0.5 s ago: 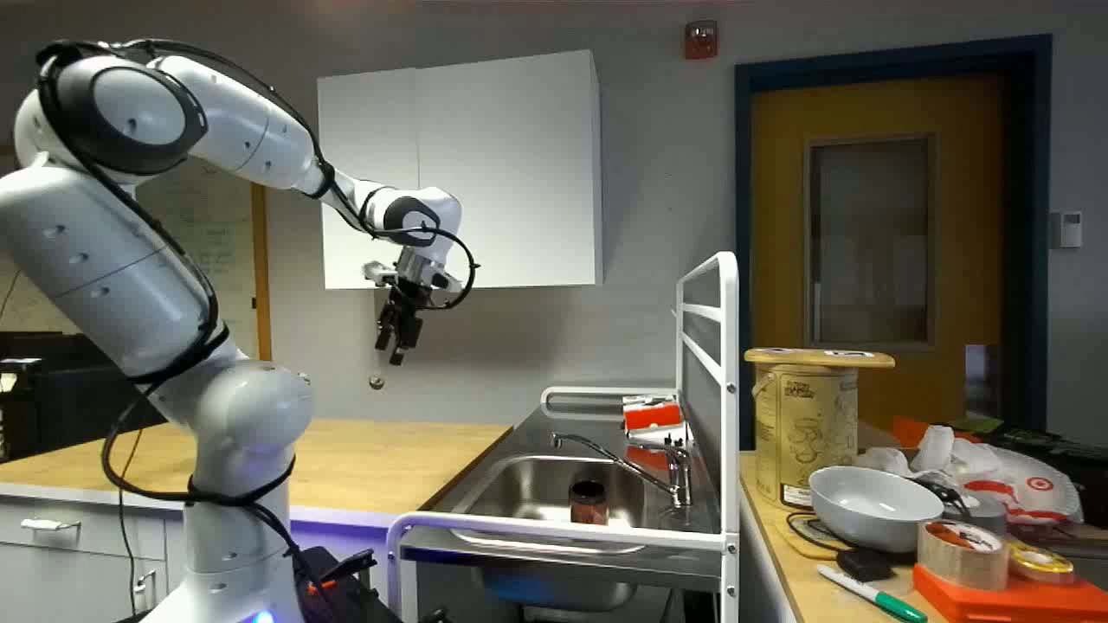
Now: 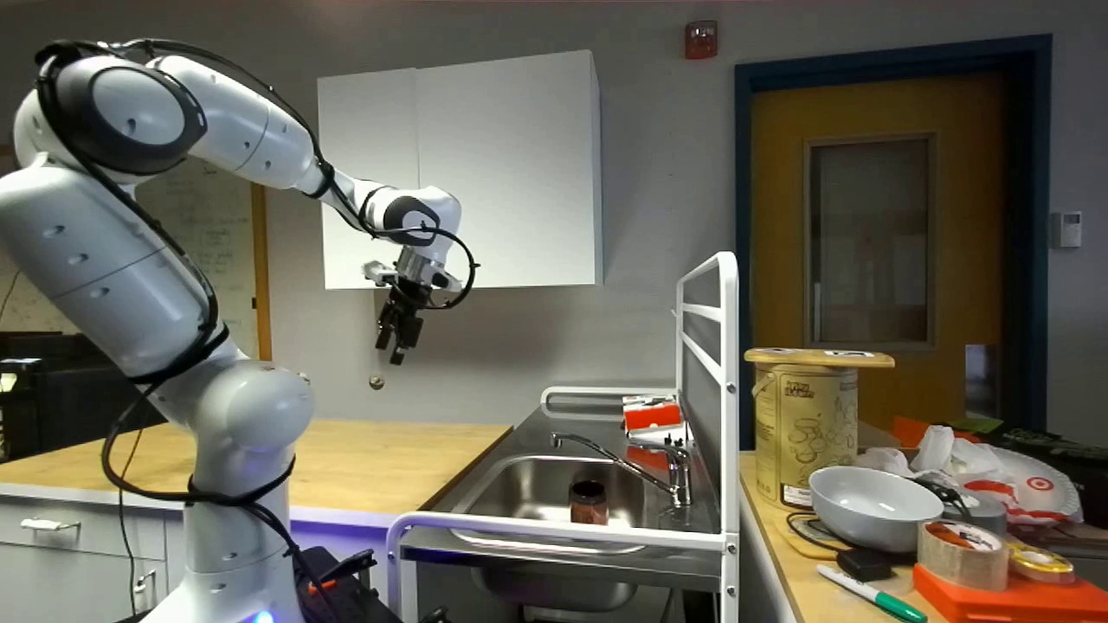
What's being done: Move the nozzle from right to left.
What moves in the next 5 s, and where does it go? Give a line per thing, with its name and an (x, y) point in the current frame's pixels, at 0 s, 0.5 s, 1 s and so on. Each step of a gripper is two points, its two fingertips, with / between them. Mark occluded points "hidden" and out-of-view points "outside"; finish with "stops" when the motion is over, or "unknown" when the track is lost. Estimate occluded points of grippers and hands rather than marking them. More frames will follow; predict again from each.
gripper: (395, 363)/(381, 348) (395, 366)/(381, 352) (414, 373)/(402, 359) (471, 384)/(462, 369) (519, 400)/(515, 385) (551, 413)/(551, 398) (573, 442)/(574, 426) (579, 461)/(579, 451) (583, 460)/(583, 459) (586, 461)/(586, 460) (590, 452)/(590, 451)

